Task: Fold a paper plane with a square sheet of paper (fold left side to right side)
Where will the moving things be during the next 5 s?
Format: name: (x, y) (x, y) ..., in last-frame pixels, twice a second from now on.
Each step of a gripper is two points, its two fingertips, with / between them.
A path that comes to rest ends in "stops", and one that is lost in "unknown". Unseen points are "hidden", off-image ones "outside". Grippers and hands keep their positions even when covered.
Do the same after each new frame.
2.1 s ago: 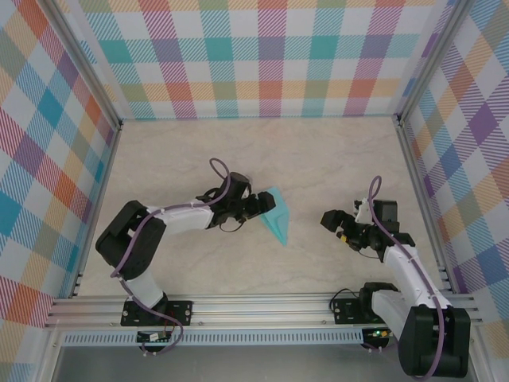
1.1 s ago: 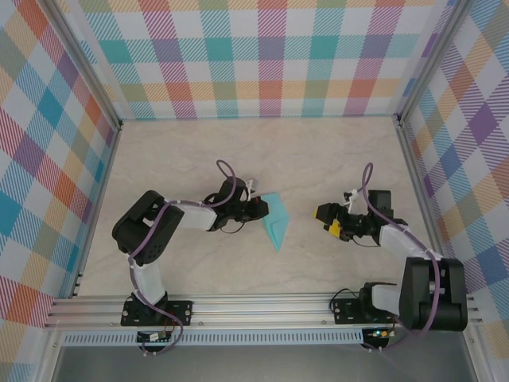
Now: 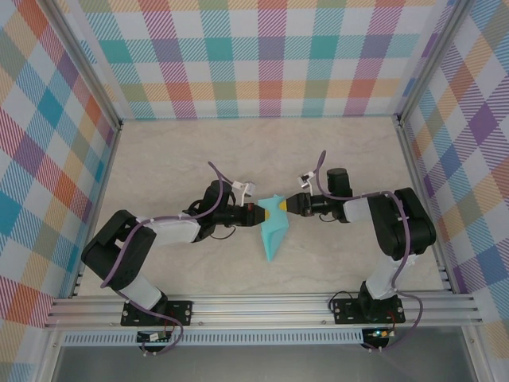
robot's left gripper: (268, 214)/(268, 214) (268, 216)/(268, 216) (251, 213)/(260, 214) (256, 233)/(267, 239) (271, 240)/(284, 248) (268, 240)/(280, 247) (268, 241)/(276, 246) (270, 243)/(271, 244) (270, 243)/(270, 243) (271, 240)/(271, 240) (268, 237)/(268, 237)
robot's right gripper: (280, 206)/(283, 208) (281, 209)/(282, 209) (284, 211)/(284, 211) (285, 210)/(286, 210) (283, 211)/(284, 212) (283, 213)/(284, 214) (282, 214)/(284, 215) (283, 214)/(286, 216) (301, 191)/(322, 198) (317, 204)/(342, 211) (304, 213)/(324, 219)

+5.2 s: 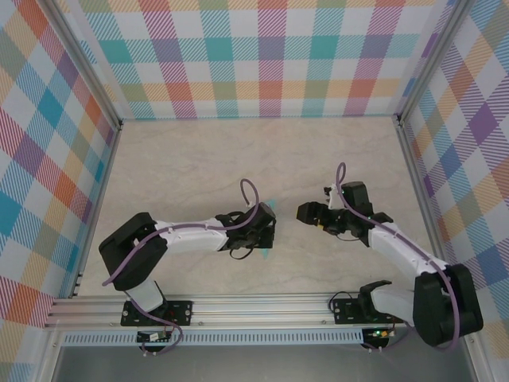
robot's left gripper: (268, 237)/(268, 237) (267, 236)/(267, 236) (270, 233)/(270, 233) (269, 235)/(269, 235) (270, 237)/(270, 237) (270, 238)/(270, 238) (269, 238)/(271, 237) (255, 231)/(262, 227) (254, 224)/(260, 220) (260, 222)/(264, 219) (261, 223)/(262, 222)
robot's right gripper: (296, 215)/(312, 222) (282, 219)/(291, 225) (271, 221)/(278, 226) (268, 219)/(274, 223) stops

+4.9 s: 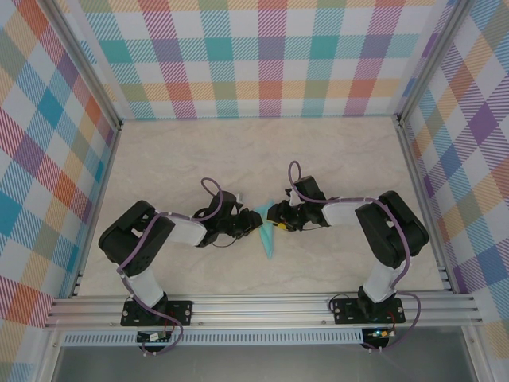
robot's right gripper: (267, 219)/(274, 224) (266, 219)/(274, 224) (265, 204)/(279, 213) (260, 202)/(276, 214) (258, 203)/(273, 213) (257, 202)/(272, 212) (256, 202)/(272, 213) (256, 203)/(272, 214) (258, 201)/(273, 211) (268, 212)/(271, 214) (264, 212)/(266, 213)

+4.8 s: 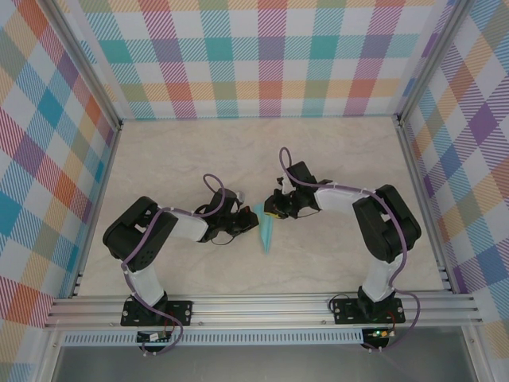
robot's left gripper: (258, 222)/(258, 222) (258, 222)/(258, 222) (258, 221)/(258, 221) (258, 221)/(258, 221) (258, 221)/(258, 221) (254, 210)/(257, 209) (271, 231)/(273, 231) (270, 237)/(272, 236) (268, 242)/(270, 241) stops

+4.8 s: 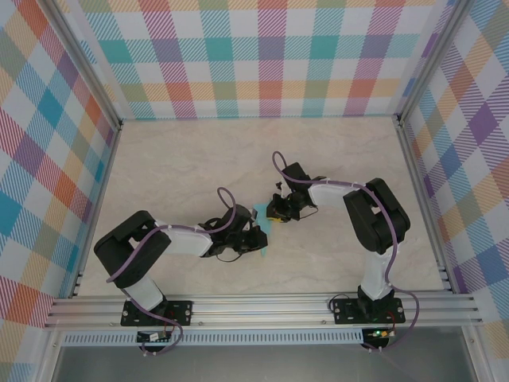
robot's right gripper: (267, 218)/(270, 219) (270, 214)/(271, 214) (267, 223)/(268, 223) (264, 225)/(265, 225) (265, 223)/(265, 223) (265, 219)/(266, 219) (273, 197)/(274, 197) (277, 194)/(278, 194) (262, 215)/(264, 216) stops

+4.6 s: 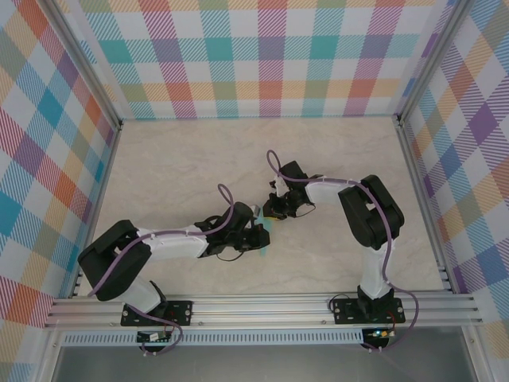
robot's left gripper: (269, 241)/(270, 240) (269, 246)/(270, 246) (268, 248)/(269, 248) (270, 250)/(271, 250) (270, 250)/(270, 250) (268, 259)/(268, 259) (266, 249)/(267, 248) (268, 249)/(268, 249) stops
robot's right gripper: (264, 216)/(266, 217) (264, 216)/(266, 217) (265, 216)/(266, 217) (265, 217)/(266, 217) (265, 217)/(266, 217) (265, 217)/(266, 217) (265, 217)/(266, 217) (265, 217)/(266, 217) (266, 216)/(268, 216) (270, 227)/(271, 228) (262, 230)/(263, 230)

